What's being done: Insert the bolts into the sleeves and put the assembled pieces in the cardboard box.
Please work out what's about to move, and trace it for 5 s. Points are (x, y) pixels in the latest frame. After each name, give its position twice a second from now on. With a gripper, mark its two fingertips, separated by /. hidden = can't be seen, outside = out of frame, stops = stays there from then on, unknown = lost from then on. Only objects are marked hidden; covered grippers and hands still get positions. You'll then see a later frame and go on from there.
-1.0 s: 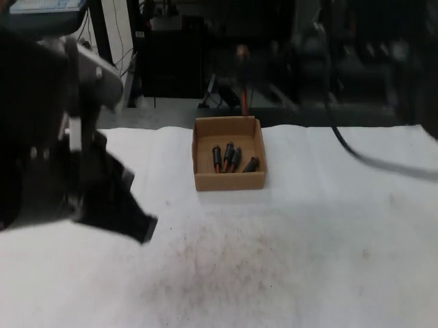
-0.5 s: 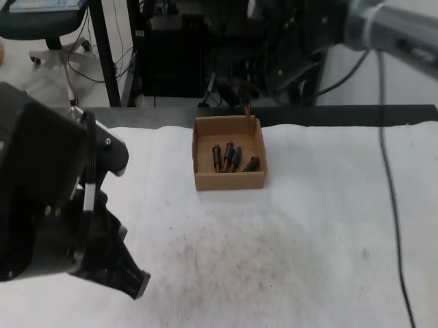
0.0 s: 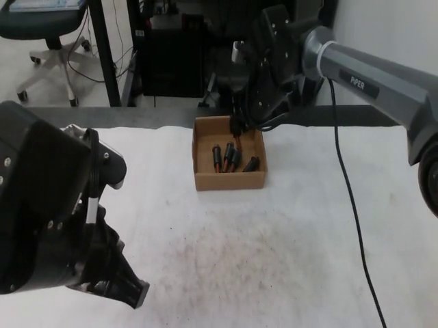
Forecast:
bolt with black sleeve: (236, 131) (222, 134) (216, 135) (216, 136) (214, 138) (213, 140) stops
left gripper: (142, 296)/(138, 295) (133, 278)/(117, 246) (109, 273)/(97, 248) (75, 276)/(78, 284) (66, 286)/(70, 294) (58, 297)/(62, 304) (50, 307)/(53, 314) (58, 310)/(62, 318) (58, 312)/(61, 320) (58, 314)/(61, 321) outside
right gripper: (232, 129)/(240, 124) (251, 96)/(263, 90) (322, 141)/(332, 134) (427, 238)/(432, 229) (420, 265)/(425, 256) (413, 291)/(418, 283) (407, 318)/(411, 310) stops

